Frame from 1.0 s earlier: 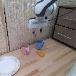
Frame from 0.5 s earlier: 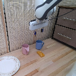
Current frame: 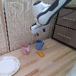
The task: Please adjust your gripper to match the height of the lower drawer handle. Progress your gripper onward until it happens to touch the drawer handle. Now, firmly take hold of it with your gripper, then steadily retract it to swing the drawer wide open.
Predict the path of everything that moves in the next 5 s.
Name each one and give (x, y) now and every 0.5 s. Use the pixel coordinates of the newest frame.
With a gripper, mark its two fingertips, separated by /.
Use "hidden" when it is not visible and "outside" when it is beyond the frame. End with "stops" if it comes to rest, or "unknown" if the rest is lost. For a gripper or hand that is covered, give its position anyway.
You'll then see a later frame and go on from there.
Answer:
brown fabric drawer with metal handle: (66, 36) (66, 36) (66, 36) (66, 36) (66, 36) (66, 36) (66, 36) (66, 36) (66, 36) (66, 36) (64, 37)
gripper: (43, 32)/(38, 35) (46, 32)/(41, 36) (48, 32)/(44, 37) (50, 32)/(47, 38) (53, 35)/(51, 40) (56, 35)/(54, 40) (61, 34)/(59, 39) (66, 34)/(63, 39) (66, 34)/(63, 39) (65, 36)/(64, 38) (61, 37)/(61, 38)

